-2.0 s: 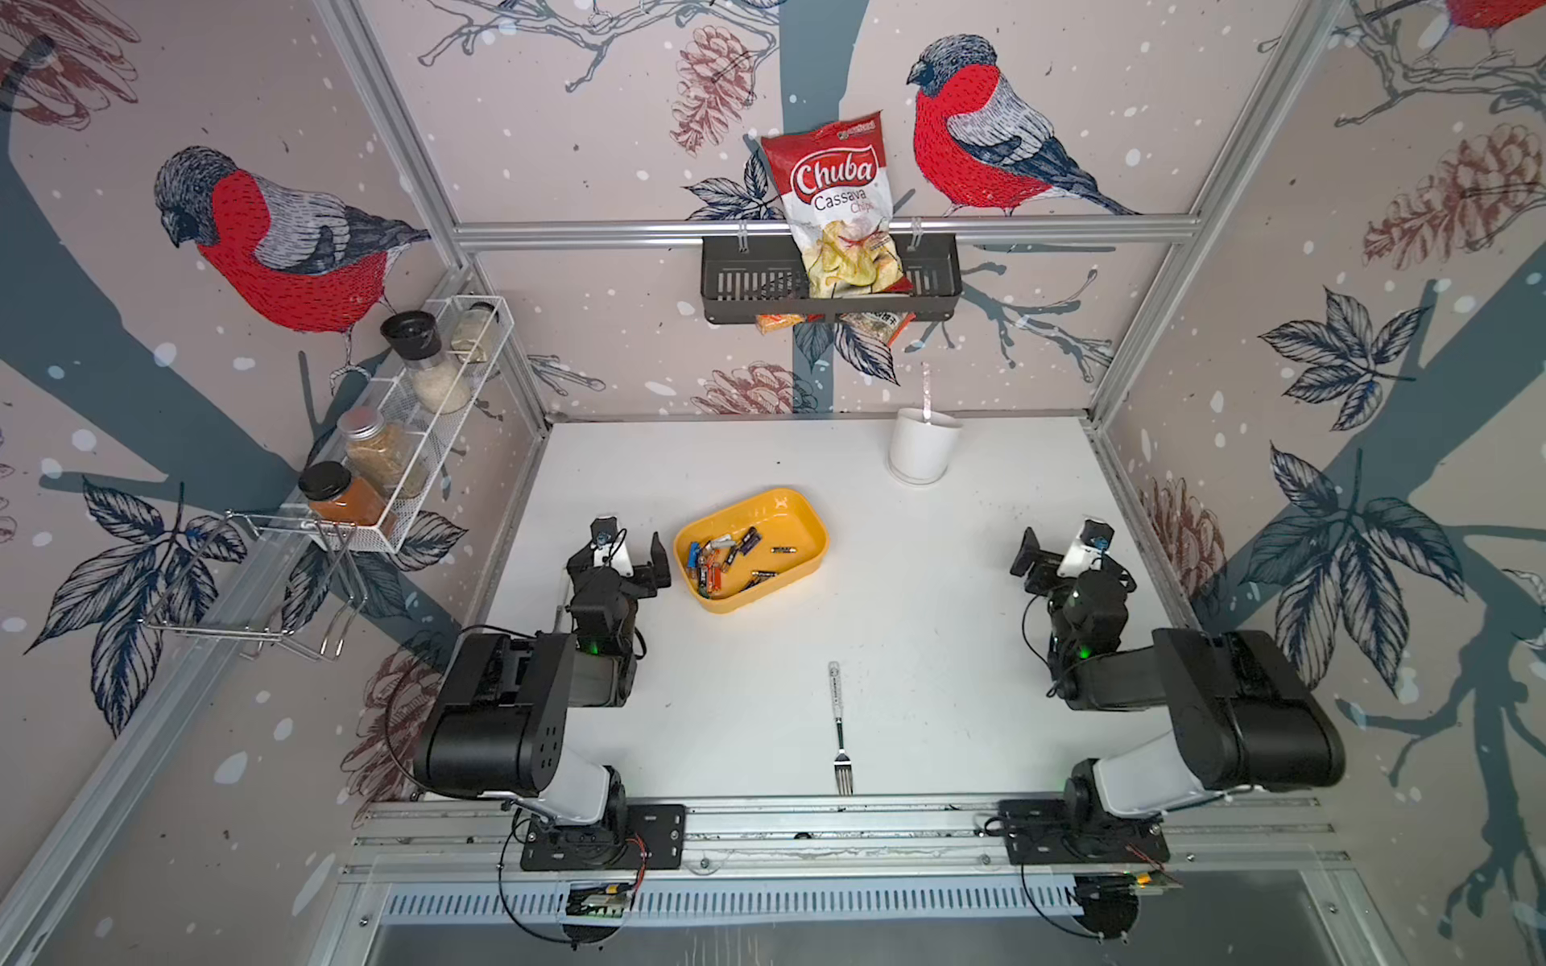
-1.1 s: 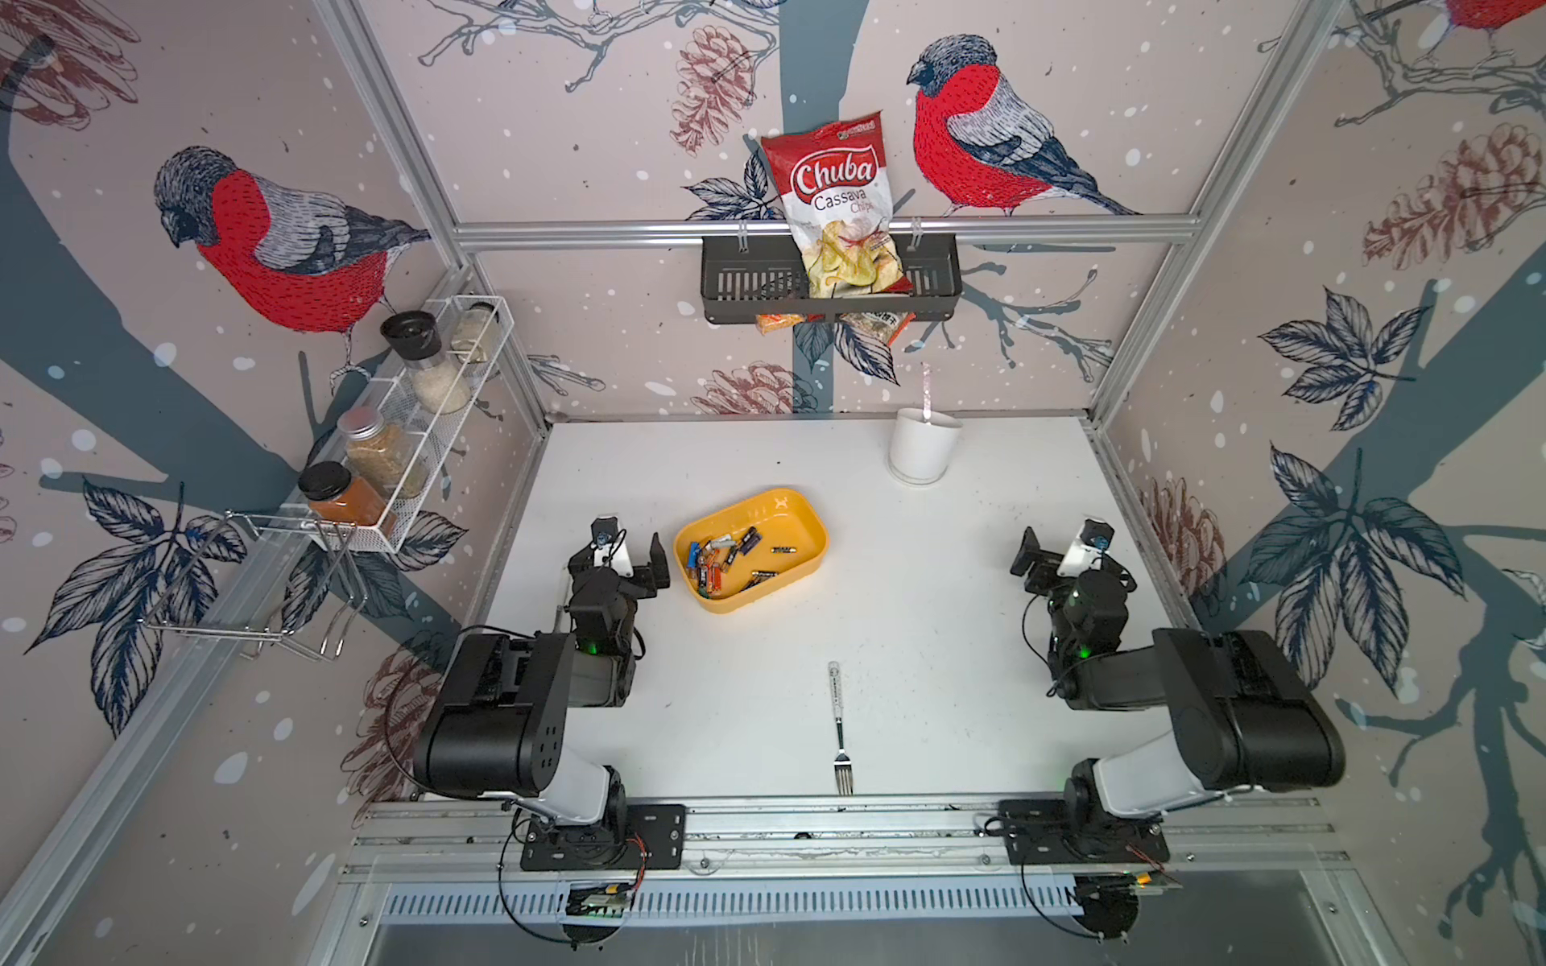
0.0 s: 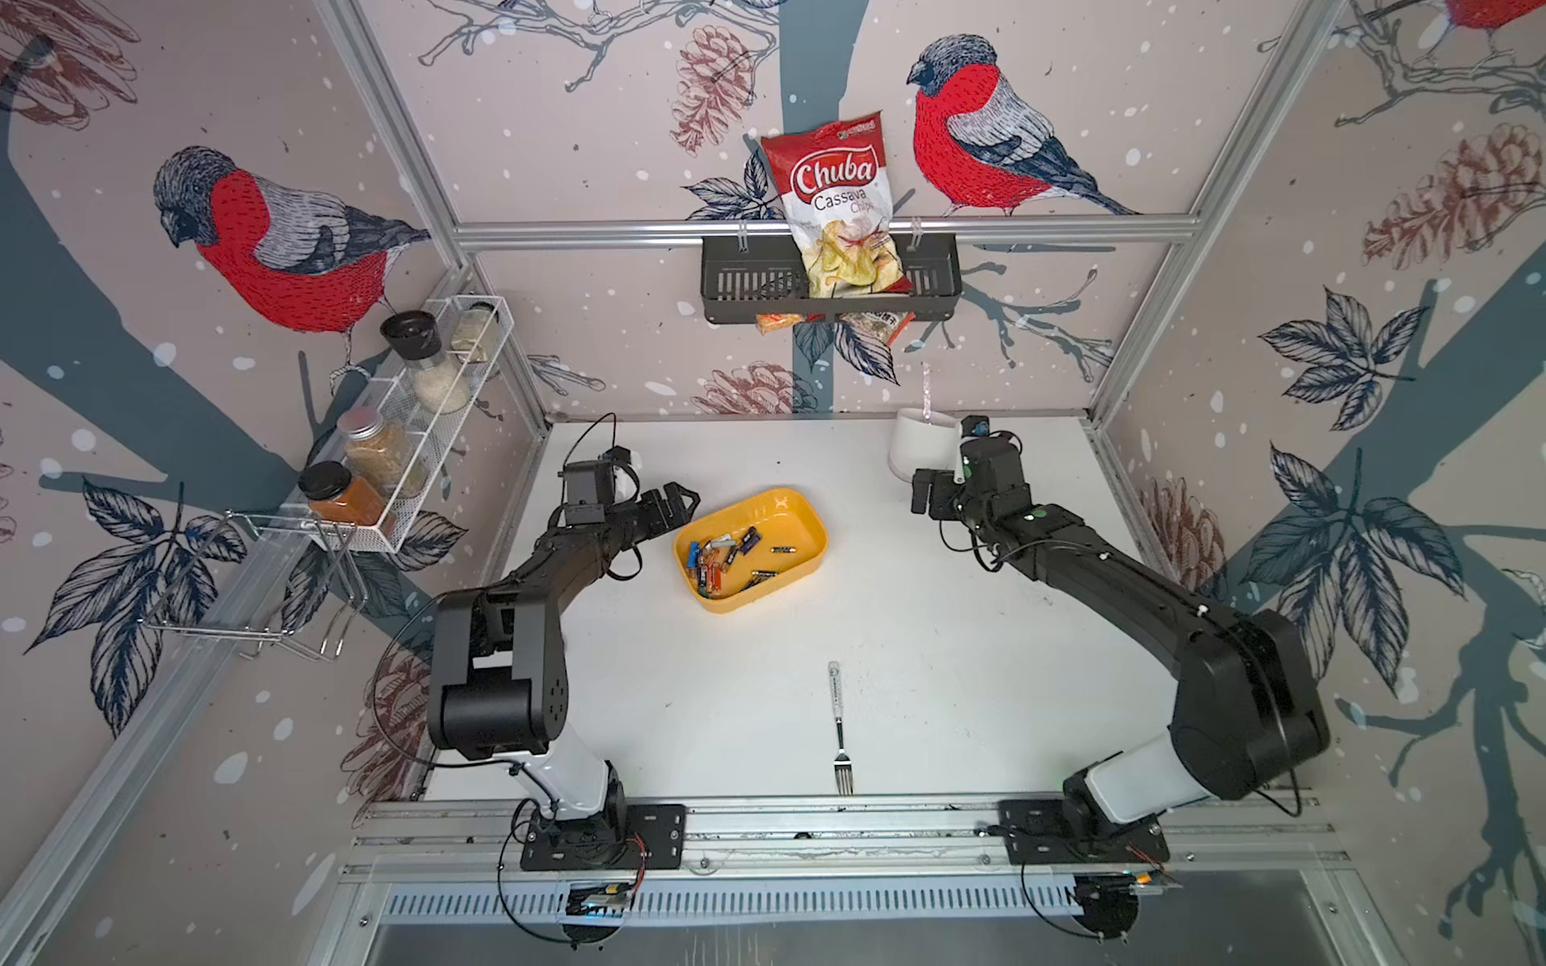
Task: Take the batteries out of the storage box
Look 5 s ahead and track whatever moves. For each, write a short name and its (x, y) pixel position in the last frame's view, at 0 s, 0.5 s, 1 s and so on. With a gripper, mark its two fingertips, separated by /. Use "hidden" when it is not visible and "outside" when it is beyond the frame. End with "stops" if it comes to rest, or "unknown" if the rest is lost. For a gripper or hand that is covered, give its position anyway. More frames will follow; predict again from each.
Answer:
yellow storage box: (751, 548) (756, 548) (797, 558) (800, 558) (808, 553) (821, 540) stops
dark blue battery: (746, 536) (749, 536) (790, 548) (802, 551) (815, 548) (838, 539) (843, 531) (844, 529) (845, 527) hidden hidden
red battery: (715, 577) (717, 580) (766, 592) (781, 594) (797, 589) (829, 576) (847, 567) (852, 566) (856, 565) hidden hidden
black battery: (727, 558) (730, 558) (773, 570) (785, 570) (793, 567) (809, 558) (820, 553) (825, 552) (830, 551) hidden hidden
robot's left gripper: (659, 516)/(697, 498) (689, 539)/(723, 520) (719, 549)/(758, 533) (721, 565)/(759, 546) (728, 557)/(766, 539) (758, 567)/(797, 553) (761, 546)/(804, 536) (783, 547)/(826, 540) (790, 570)/(833, 562) (774, 529)/(825, 523) (830, 549)/(881, 552)
robot's right gripper: (917, 479)/(975, 481) (961, 467)/(1020, 475) (987, 468)/(1047, 479) (907, 542)/(960, 540) (873, 573)/(922, 568) (872, 549)/(920, 546) (888, 541)/(938, 540) (890, 533)/(939, 532) (886, 530)/(936, 529) (905, 527)/(958, 526) (930, 524)/(984, 526)

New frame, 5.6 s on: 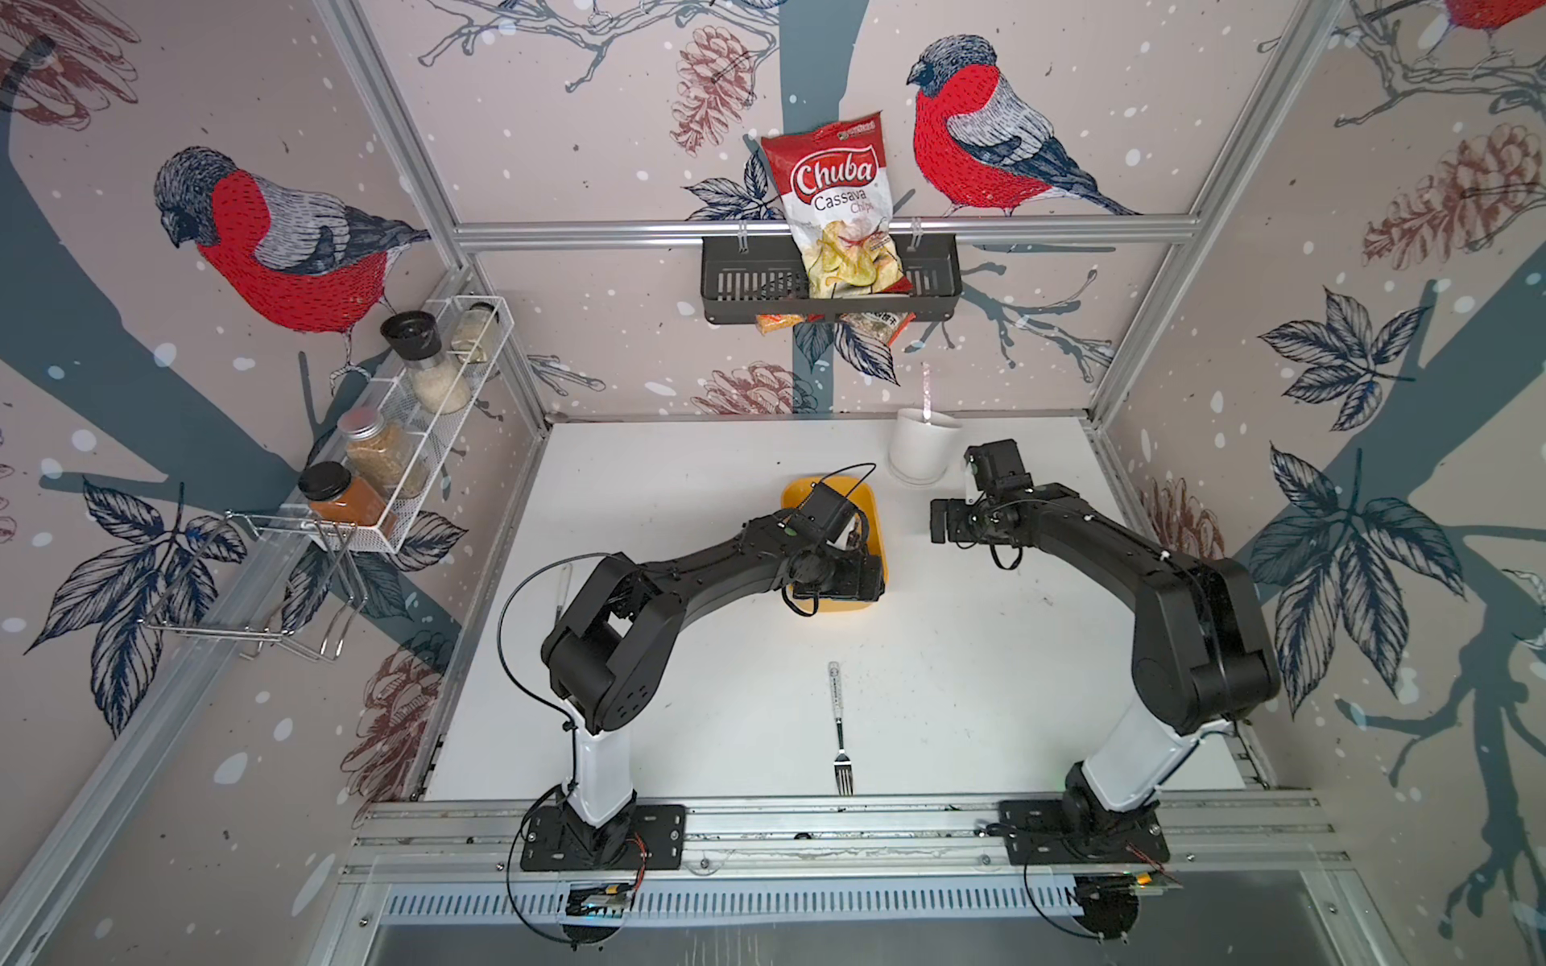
dark blue battery: hidden hidden hidden (836, 541) (836, 541) (836, 541) hidden hidden hidden hidden (911, 555)
robot's left gripper: (831, 588)/(882, 589) (825, 599)/(876, 599) (827, 550)/(880, 548) (726, 536)/(777, 522) (711, 558)/(759, 542) (713, 564)/(760, 547) (716, 565)/(761, 549) (713, 560)/(758, 545) (715, 542)/(761, 527) (734, 527)/(781, 516) (739, 526)/(786, 516)
robot's right gripper: (933, 525)/(987, 526) (930, 527)/(984, 527) (905, 510)/(961, 506) (854, 491)/(893, 484) (829, 524)/(850, 518) (830, 537)/(844, 532) (831, 542)/(841, 538) (833, 541)/(840, 539) (837, 511)/(844, 509) (898, 511)/(906, 509) (906, 542)/(914, 541)

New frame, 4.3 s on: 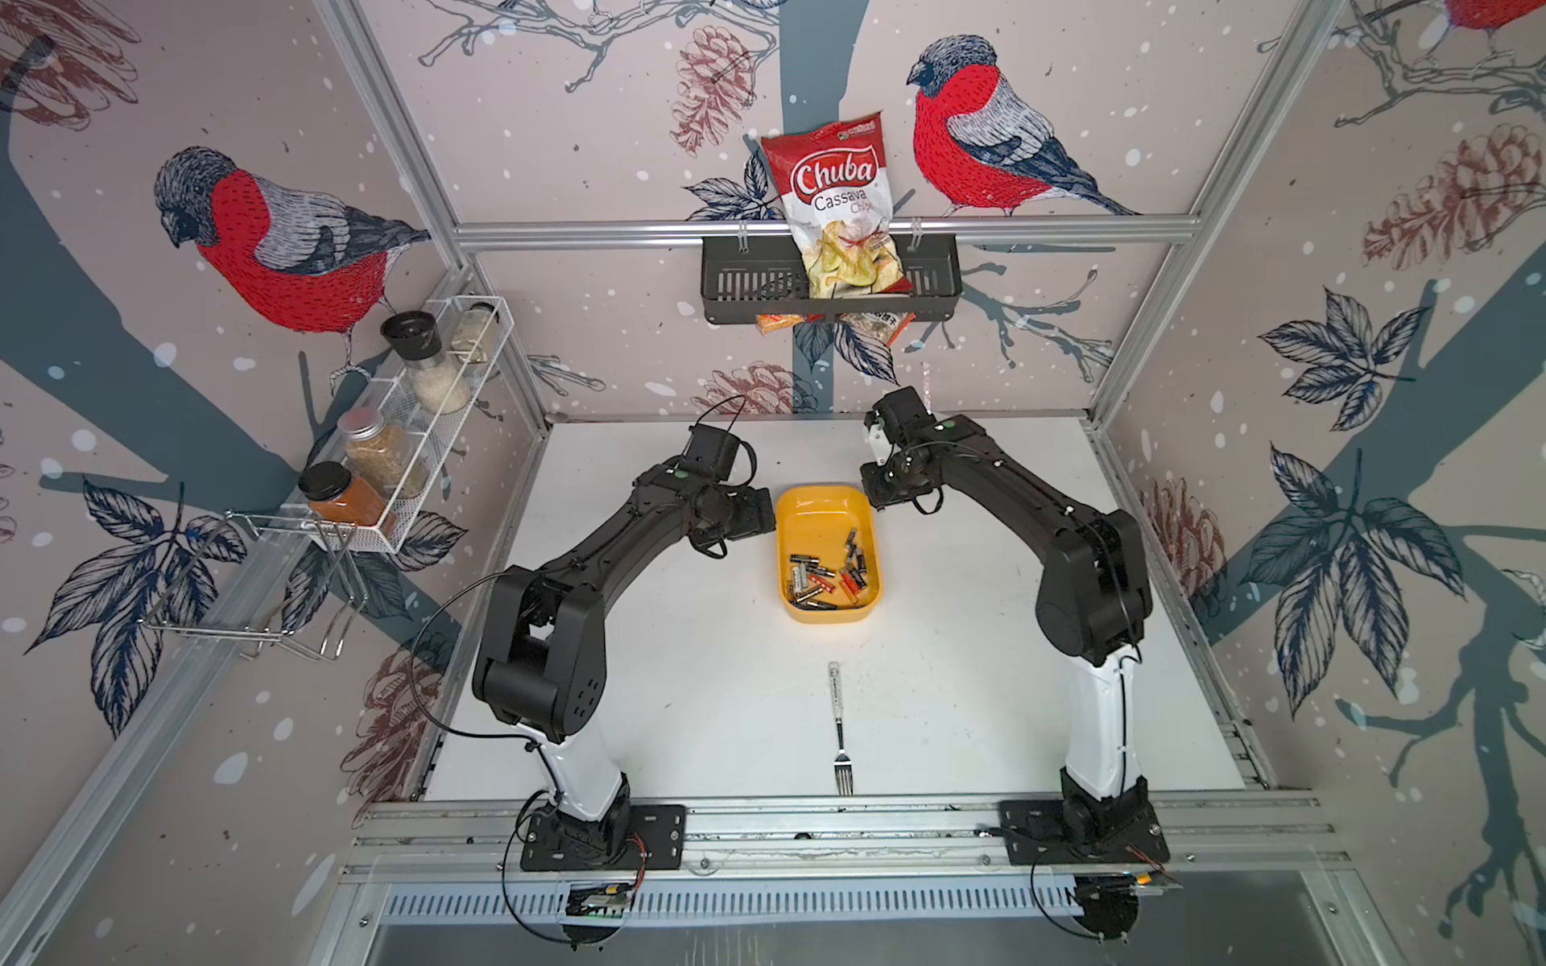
robot's left gripper: (727, 533)/(773, 520) (741, 524)/(787, 514) (739, 527)/(786, 518) (740, 530)/(786, 522) (740, 531)/(787, 522) (743, 530)/(789, 521) (750, 524)/(797, 518) (776, 519)/(823, 521) (812, 549)/(849, 553) (831, 568)/(853, 570) (837, 573)/(856, 575)
robot's right gripper: (870, 496)/(878, 495) (907, 537)/(915, 536) (905, 550)/(913, 549) (906, 559)/(914, 559) (904, 557)/(912, 556) (902, 557)/(915, 556) (901, 558)/(919, 557) (900, 541)/(920, 540) (915, 527)/(936, 526) (924, 524)/(944, 524) (927, 526)/(949, 525)

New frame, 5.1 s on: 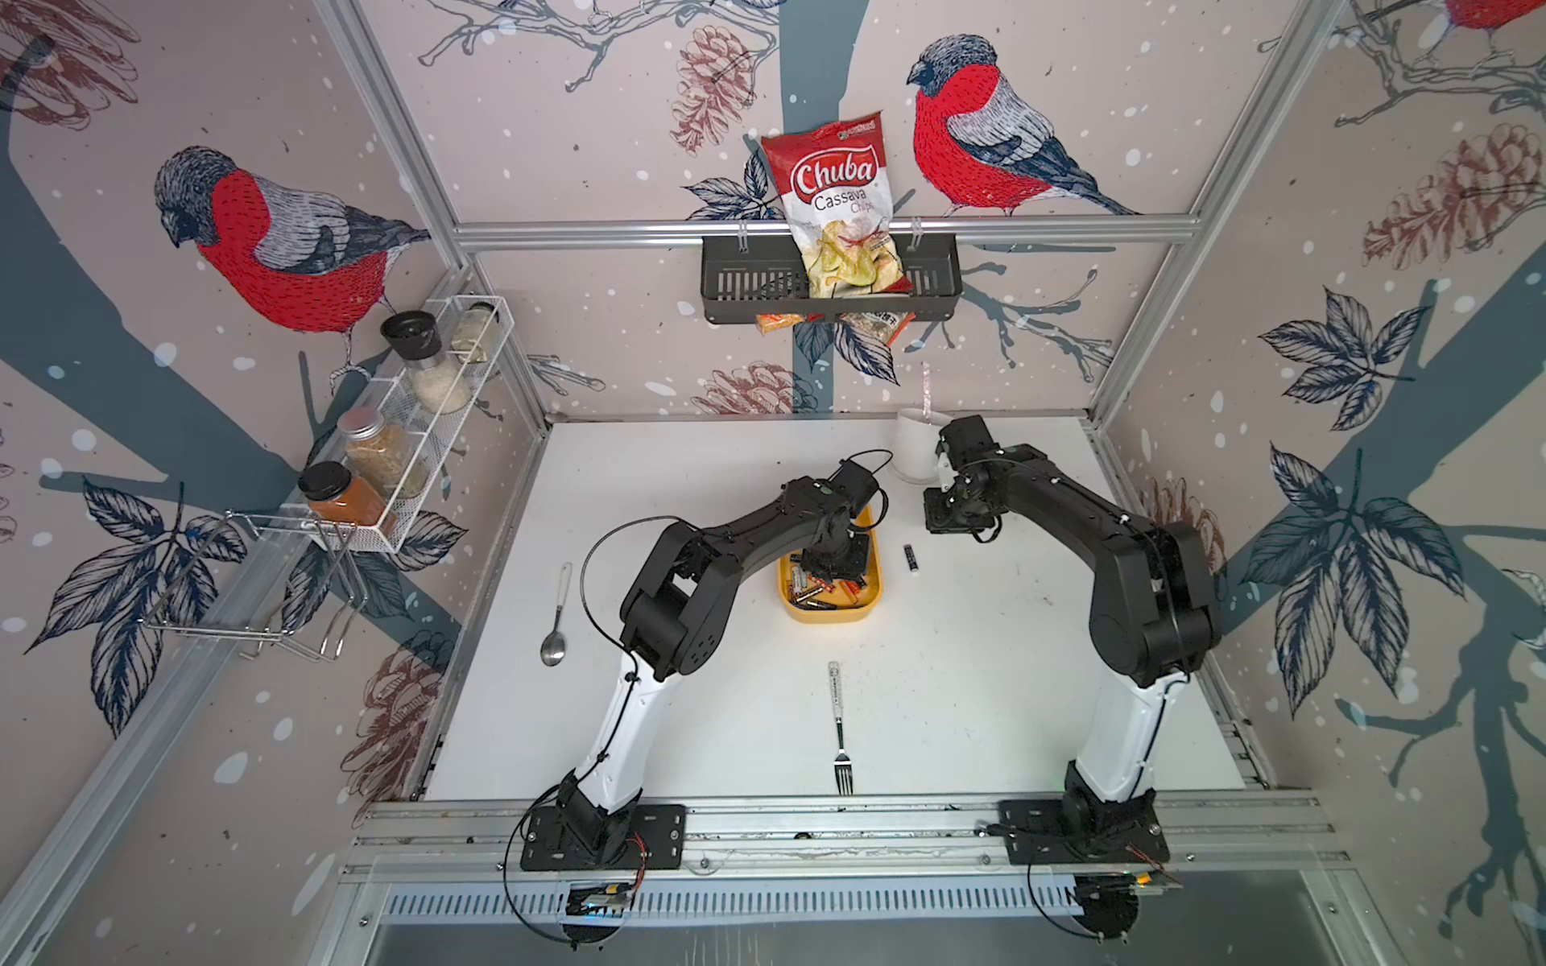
red battery: (848, 582) (844, 582) (843, 582) (836, 567) (806, 535) (752, 546) (746, 566) stops
robot's left gripper: (838, 575)/(856, 576) (841, 576)/(850, 577) (841, 578)/(849, 579) (840, 565)/(848, 565) (806, 517)/(814, 516) (747, 543)/(755, 542) (742, 561)/(750, 560) stops
robot's right gripper: (928, 526)/(948, 525) (928, 525)/(949, 525) (928, 525)/(949, 524) (924, 517)/(945, 517) (905, 504)/(926, 504) (886, 501)/(908, 499) (880, 501)/(901, 500) (878, 503)/(900, 502) (877, 504)/(899, 502) (877, 504)/(898, 502) (857, 507)/(878, 504)

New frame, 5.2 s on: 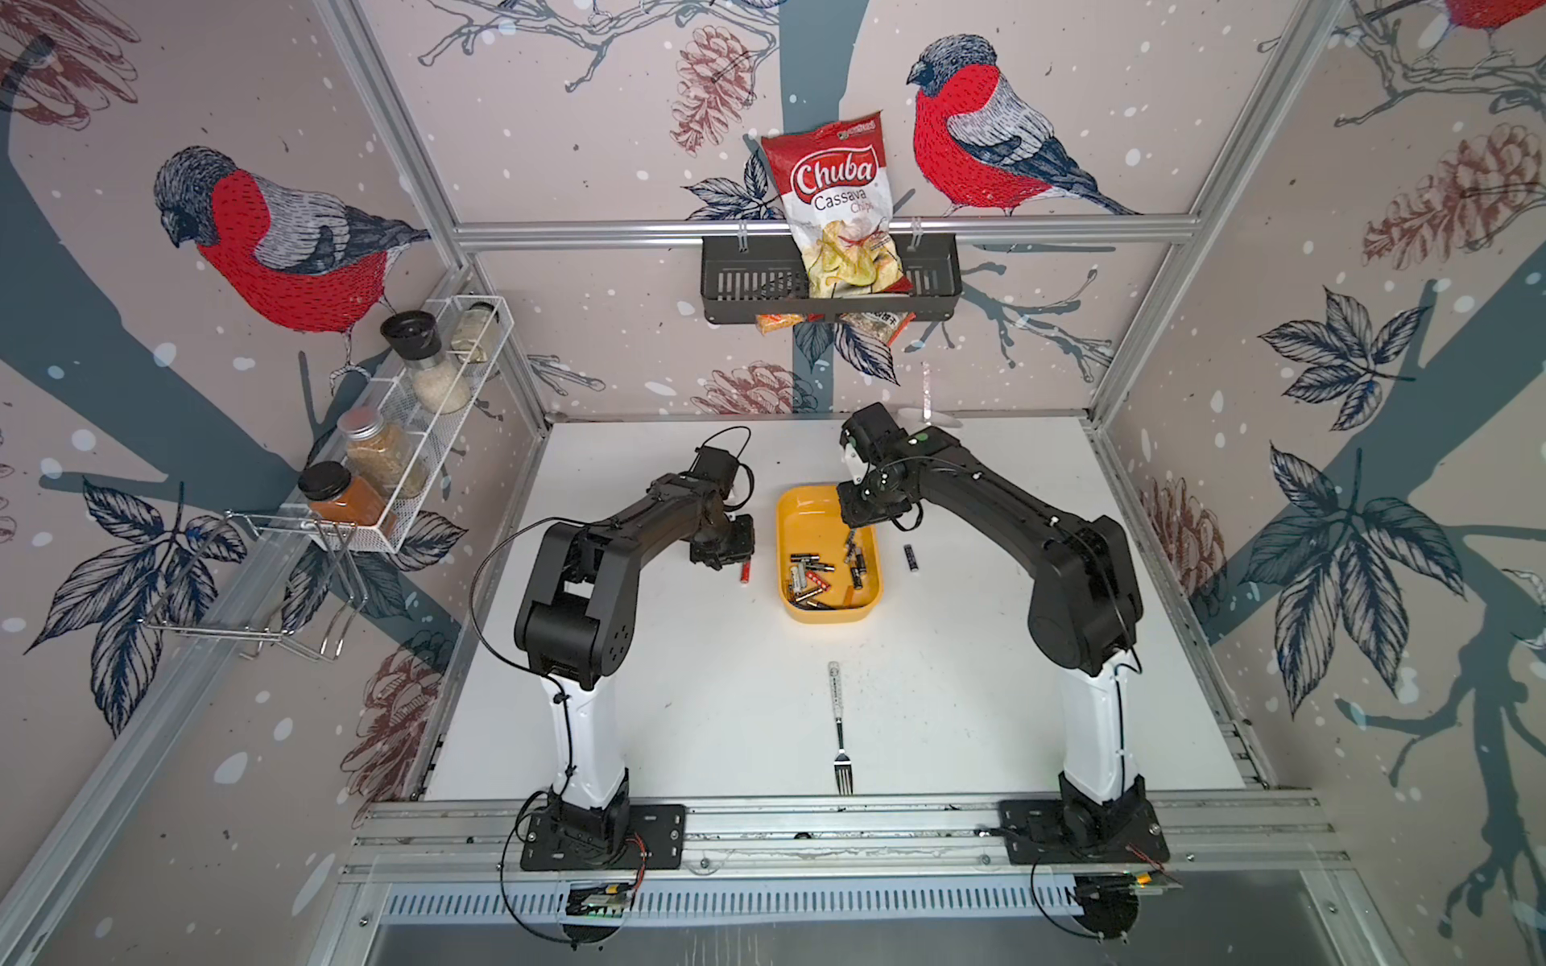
black battery: (821, 568) (821, 568) hidden hidden hidden hidden hidden (928, 551) stops
robot's right gripper: (843, 518)/(865, 513) (814, 558)/(834, 550) (815, 567)/(833, 559) (820, 568)/(834, 561) (825, 567)/(834, 562) (830, 550)/(838, 547) (851, 511)/(860, 509) (915, 537)/(925, 535) (924, 552)/(933, 552) stops

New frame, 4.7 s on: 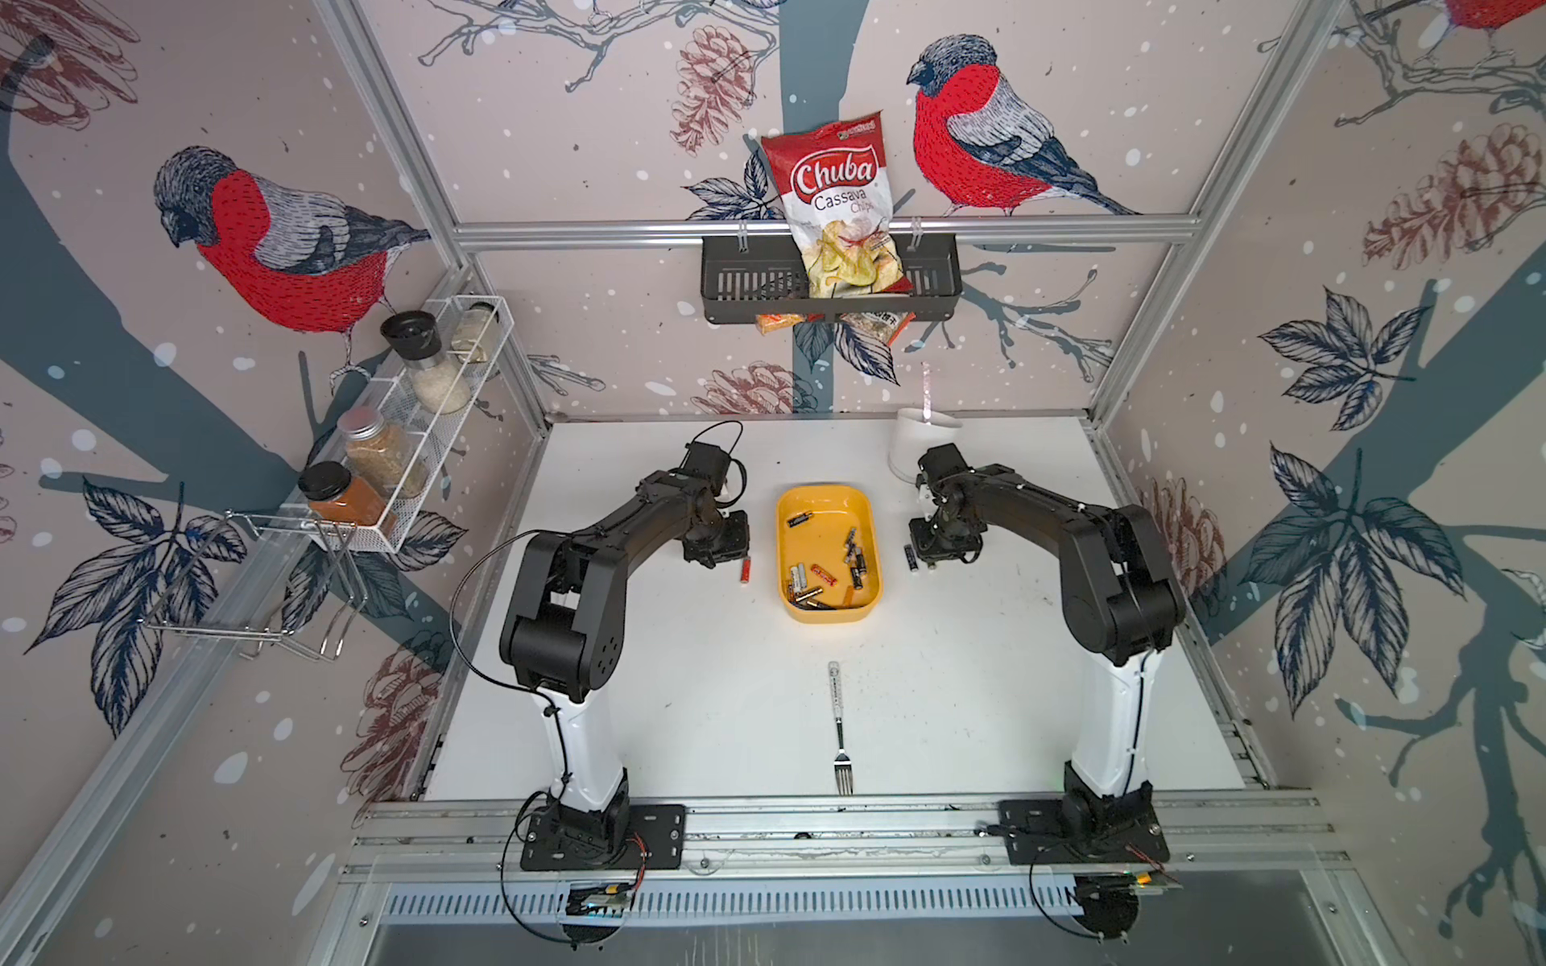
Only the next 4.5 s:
robot's left gripper: (730, 557)/(746, 554) (730, 556)/(746, 553) (730, 552)/(746, 549) (727, 528)/(744, 524) (765, 527)/(783, 525) (800, 549)/(818, 547) (806, 564)/(825, 563) (811, 573)/(831, 572) stops
robot's right gripper: (922, 558)/(933, 557) (920, 557)/(935, 556) (922, 553)/(938, 551) (920, 525)/(936, 523) (914, 516)/(931, 514) stops

